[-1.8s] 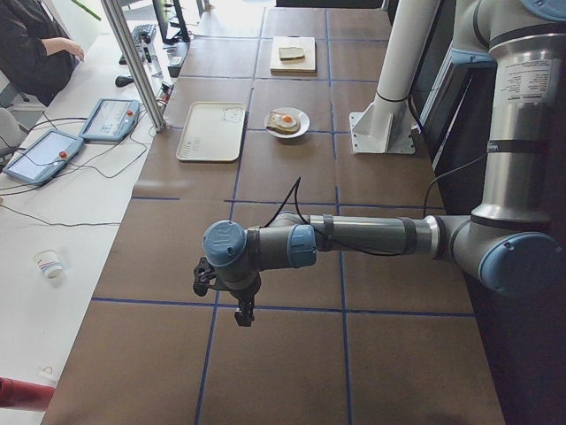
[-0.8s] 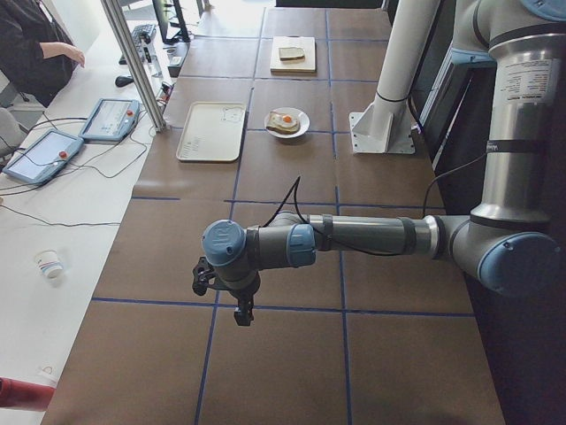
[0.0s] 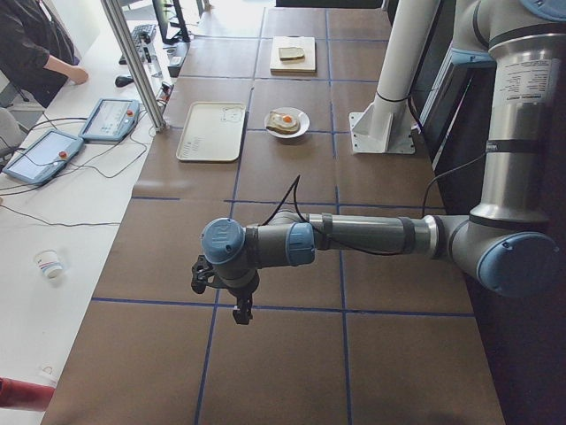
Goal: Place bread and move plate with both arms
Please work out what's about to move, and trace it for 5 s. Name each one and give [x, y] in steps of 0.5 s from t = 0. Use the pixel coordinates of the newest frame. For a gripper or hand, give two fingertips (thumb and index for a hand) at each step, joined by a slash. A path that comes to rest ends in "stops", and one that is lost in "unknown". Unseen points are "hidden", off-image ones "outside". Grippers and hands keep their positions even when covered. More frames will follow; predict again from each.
human hand on the left: [85, 74]/[83, 82] [77, 71]/[74, 78] [69, 67]/[65, 74] [65, 65]/[62, 71] [66, 64]/[62, 69] [68, 62]/[63, 68] [72, 59]/[68, 65] [72, 59]/[69, 65] [71, 60]/[67, 67] [69, 62]/[65, 68] [66, 64]/[62, 70]
robot's right gripper: [281, 3]/outside [279, 6]/[281, 1] [277, 21]/[280, 17] [282, 37]/[284, 33] [285, 49]/[288, 44] [287, 51]/[289, 47] stops

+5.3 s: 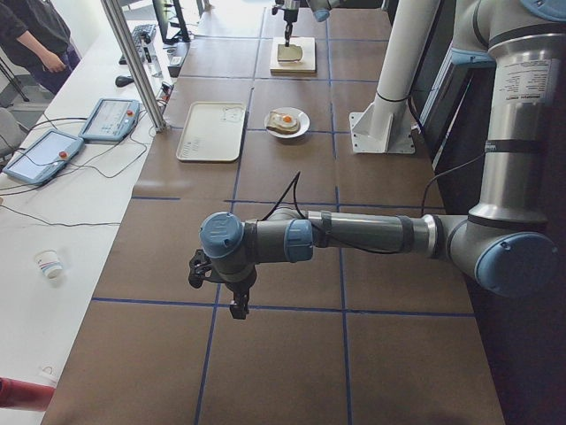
plain bread slice: [289, 52] [279, 49] [269, 45] [271, 69] [275, 101] [281, 114] stops
robot's left gripper: [246, 312]/[252, 279] [246, 312]/[252, 279] [246, 312]/[252, 279] [246, 312]/[252, 279] [246, 312]/[252, 279] [247, 312]/[252, 279] [247, 312]/[252, 279] [244, 306]/[249, 273] [233, 268]/[239, 239] [240, 212]/[241, 185] [253, 168]/[249, 144]
robot's right gripper: [287, 48]/[287, 48] [285, 43]/[285, 43] [271, 38]/[271, 38] [261, 59]/[261, 59] [274, 95]/[275, 95] [283, 109]/[283, 109] [285, 108]/[285, 108] [282, 104]/[285, 104] [266, 82]/[272, 82] [264, 64]/[266, 57] [265, 42]/[264, 31]

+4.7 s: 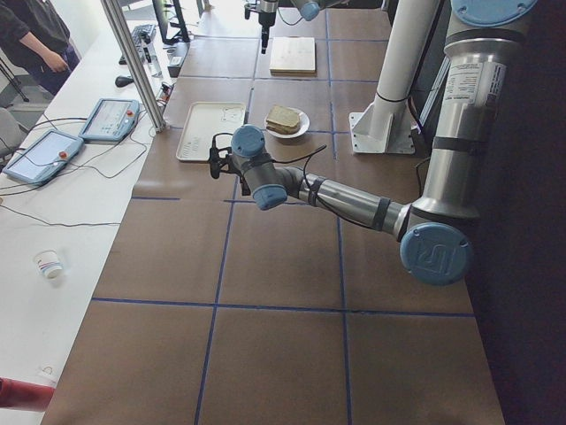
plain bread slice: [283, 116] [283, 116] [283, 116] [283, 116] [283, 116] [283, 116] [283, 116] [282, 115] [279, 111] [274, 104] [268, 98]
round white plate: [287, 122] [287, 122] [287, 122] [287, 122] [287, 122] [287, 122] [287, 122] [287, 122] [284, 117] [280, 110] [274, 103]
toast with fried egg: [283, 122] [283, 122] [283, 122] [283, 122] [283, 122] [283, 122] [283, 122] [283, 122] [280, 117] [275, 110] [269, 103]
human hand on the right: outside outside outside outside [72, 9]/[75, 12] [71, 10]/[74, 15] [68, 13]/[72, 17] stops
robot's left gripper: [245, 191]/[243, 165] [263, 156]/[258, 133] [283, 143]/[277, 124] [290, 140]/[285, 127] [293, 140]/[289, 129] [295, 141]/[292, 131] [294, 139]/[291, 131] [294, 139]/[291, 132] [293, 133]/[292, 131] [293, 119]/[292, 118] [283, 110]/[282, 109]
robot's right gripper: [264, 55]/[265, 46] [268, 34]/[265, 24] [268, 29]/[266, 19] stops

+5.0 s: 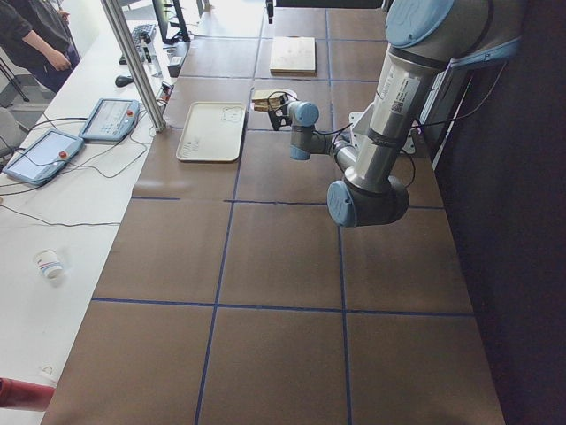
plain bread slice: [269, 97] [242, 102] [221, 108] [211, 116] [203, 122] stops
round white plate: [275, 103] [248, 106] [227, 112] [217, 121] [209, 128] stops
toast with fried egg: [270, 103] [244, 108] [223, 114] [214, 122] [206, 128] stops
robot's left gripper: [283, 110]/[283, 109] [262, 108]/[262, 107] [233, 122]/[232, 121] [224, 131]/[223, 130] [228, 135]/[219, 122] [233, 140]/[223, 121] [239, 147]/[235, 129] [232, 190]/[237, 170] [229, 256]/[239, 230] [241, 290]/[250, 261] [252, 302]/[260, 272]
robot's right gripper: [271, 25]/[270, 17] [271, 24]/[269, 16] [271, 24]/[269, 16] [271, 25]/[270, 16] [271, 25]/[270, 16] [271, 25]/[270, 16] [271, 20]/[269, 11] [277, 12]/[275, 4] [290, 7]/outside [295, 5]/outside [295, 5]/outside

